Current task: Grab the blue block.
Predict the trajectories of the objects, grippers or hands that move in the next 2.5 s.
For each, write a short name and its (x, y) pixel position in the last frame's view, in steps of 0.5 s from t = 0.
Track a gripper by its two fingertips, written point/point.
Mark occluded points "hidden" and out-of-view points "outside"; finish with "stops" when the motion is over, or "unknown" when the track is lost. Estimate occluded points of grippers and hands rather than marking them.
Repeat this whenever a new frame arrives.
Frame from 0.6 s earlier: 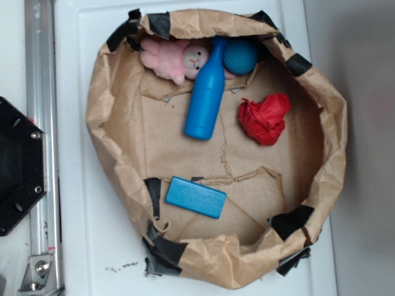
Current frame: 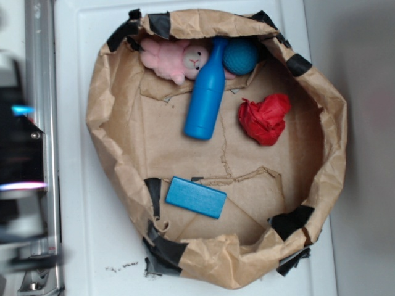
blue rectangular block: (196, 197) (196, 197) (196, 197) hidden hidden (209, 136)
black robot gripper: outside (200, 100)/(190, 184) (215, 123)/(201, 194) (202, 171)/(189, 220) (204, 162)/(196, 193) (214, 118)/(204, 154)

